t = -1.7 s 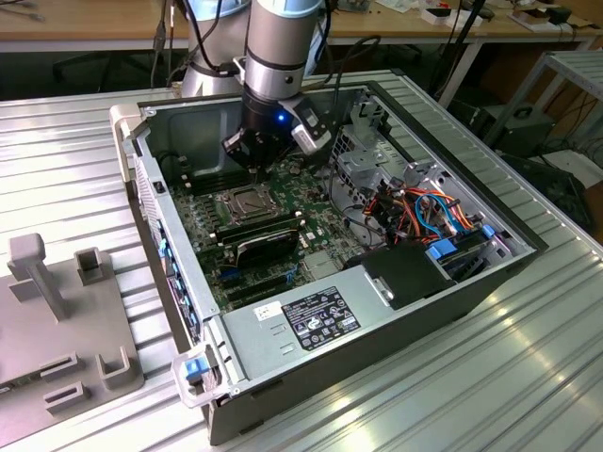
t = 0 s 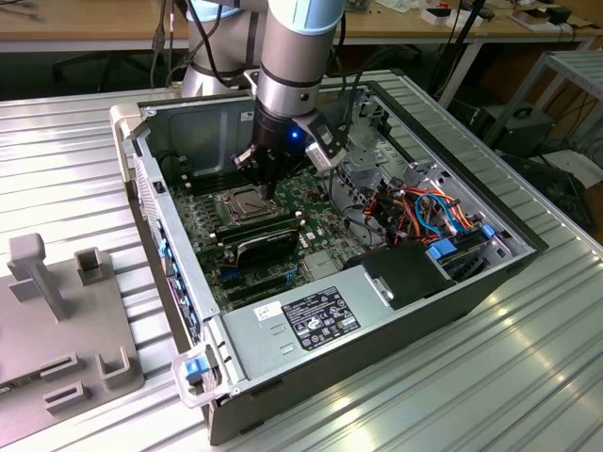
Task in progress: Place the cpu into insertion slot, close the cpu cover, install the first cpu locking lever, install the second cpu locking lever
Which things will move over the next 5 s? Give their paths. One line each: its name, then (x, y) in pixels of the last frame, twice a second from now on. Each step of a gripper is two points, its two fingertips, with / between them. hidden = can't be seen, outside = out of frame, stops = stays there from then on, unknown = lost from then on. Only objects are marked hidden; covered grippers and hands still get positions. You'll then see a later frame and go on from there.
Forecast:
gripper: (269, 194)/(268, 194) (269, 193)/(269, 193) (270, 190)/(270, 191) (275, 197)/(275, 197) (273, 200)/(273, 200) (267, 203)/(267, 203) (261, 207)/(261, 207) (256, 210)/(256, 210) (253, 211)/(253, 211) (246, 214)/(246, 215) (241, 217)/(240, 217)

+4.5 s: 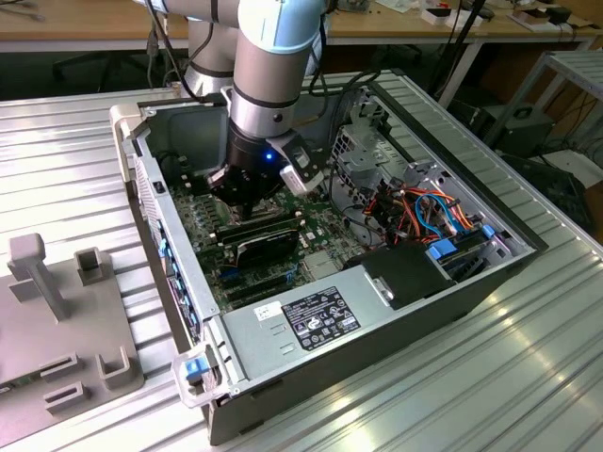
gripper: (246, 214)/(246, 215) (241, 217)/(240, 217) (240, 218)/(239, 218) (239, 218)/(239, 218) (238, 219)/(238, 219) stops

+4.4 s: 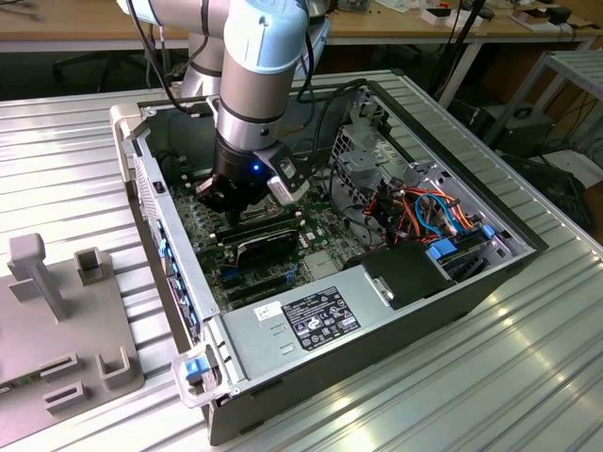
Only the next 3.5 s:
gripper: (234, 219)/(234, 219) (234, 220)/(234, 220) (234, 220)/(234, 220) (235, 217)/(235, 217) (235, 214)/(235, 214) (235, 209)/(235, 209) (235, 206)/(235, 206) (244, 202)/(243, 202)

